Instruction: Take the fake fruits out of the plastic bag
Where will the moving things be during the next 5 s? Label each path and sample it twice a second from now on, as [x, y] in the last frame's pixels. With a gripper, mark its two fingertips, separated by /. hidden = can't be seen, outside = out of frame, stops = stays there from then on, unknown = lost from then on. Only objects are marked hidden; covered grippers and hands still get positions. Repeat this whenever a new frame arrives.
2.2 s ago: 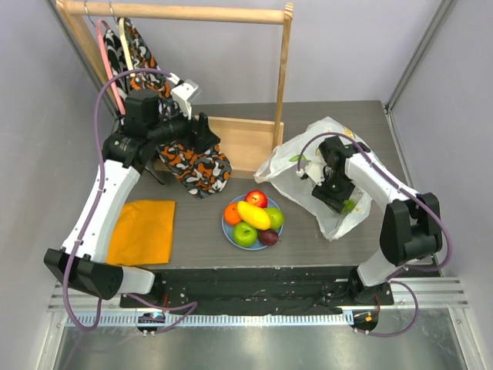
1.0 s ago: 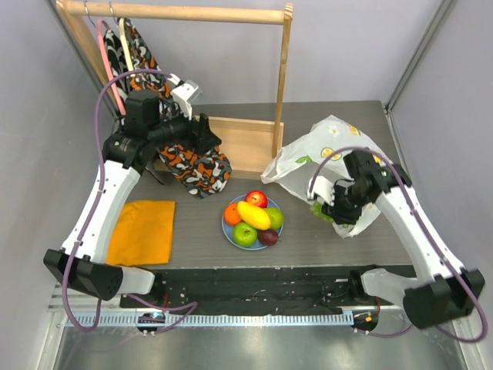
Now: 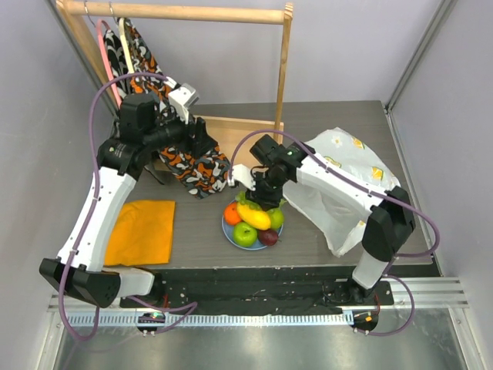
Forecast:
white plastic bag with lemon print: [341, 187] [339, 184] [340, 183] [340, 183] [340, 182] [341, 181] [341, 180] stops
bunch of green grapes: [258, 200] [260, 195] [264, 197] [262, 200] [266, 203] [267, 204] stops
dark red plum: [268, 237] [268, 237] [267, 240] [274, 248] [280, 259] [282, 260] [282, 261] [281, 261] [283, 260] [283, 260] hidden
yellow-green pear: [273, 218] [273, 218] [271, 222] [269, 225] [270, 227] [269, 228] [269, 229] [269, 229] hidden hidden hidden
robot's left gripper: [202, 130]/[217, 142] [202, 136]/[217, 148] [202, 139]/[217, 151] [204, 141]/[219, 152] [204, 141]/[219, 151] [205, 140]/[220, 151] [205, 141]/[220, 151] [203, 134]/[219, 145] [186, 139]/[204, 151] [172, 150]/[191, 161] [170, 151]/[189, 161]
robot's right gripper: [265, 208]/[265, 200] [262, 207]/[266, 198] [262, 213]/[270, 204] [262, 210]/[268, 203] [263, 209]/[272, 199] [263, 207]/[274, 195] [262, 205]/[272, 193] [285, 218]/[289, 191] [283, 266]/[277, 238] [284, 265]/[279, 238] [281, 260]/[277, 243]

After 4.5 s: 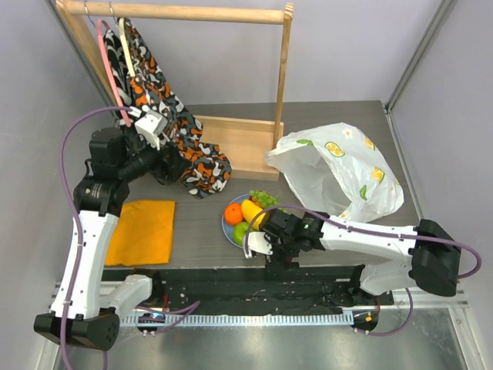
dark red plum: [283, 260] hidden hidden hidden hidden [201, 232] [185, 231] [202, 221] [207, 221] [211, 221] [212, 220]
robot's left gripper: [172, 150]/[191, 161] [170, 151]/[189, 161] [171, 150]/[190, 160] [183, 172]/[199, 176] [186, 179]/[201, 179] [187, 181]/[202, 179] [172, 202]/[190, 196] [172, 236]/[191, 229] [197, 219]/[216, 214] [202, 223]/[214, 219] [206, 224]/[215, 218]
robot's right gripper: [284, 265]/[279, 238] [280, 259]/[276, 241] [251, 234]/[248, 215] [244, 224]/[240, 207] [242, 226]/[238, 207] [246, 230]/[241, 210] [242, 219]/[239, 195] [266, 178]/[275, 152] [269, 168]/[280, 143] [271, 167]/[283, 143] [272, 167]/[285, 143]

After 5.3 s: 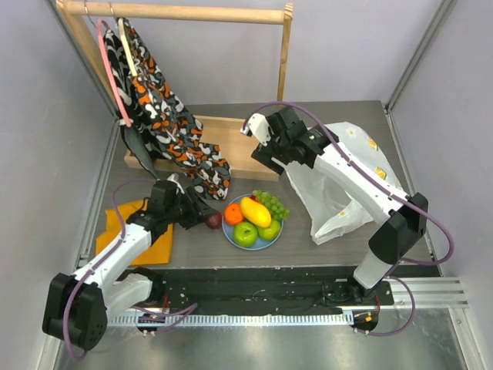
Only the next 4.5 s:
white plastic bag with lemon print: [340, 180] [341, 180] [341, 180] [342, 180] [343, 179] [344, 179] [344, 179] [346, 177] [355, 171] [370, 164]
dark red plum: [213, 220] [210, 222] [216, 225] [223, 225] [228, 225] stops
robot's left gripper: [205, 218]/[214, 211] [201, 224]/[208, 213] [209, 227]/[215, 215] [214, 226]/[220, 214] [223, 226]/[231, 216] [221, 231]/[234, 213] [219, 234]/[234, 213] [198, 197]/[222, 187] [188, 163]/[213, 172] [164, 155]/[192, 171]
robot's right gripper: [274, 164]/[287, 141] [273, 164]/[286, 142] [272, 165]/[285, 142] [273, 164]/[286, 141] [274, 163]/[288, 141] [275, 163]/[289, 141] [276, 162]/[289, 141] [297, 142]/[320, 125] [370, 138]/[398, 137] [339, 155]/[371, 145]

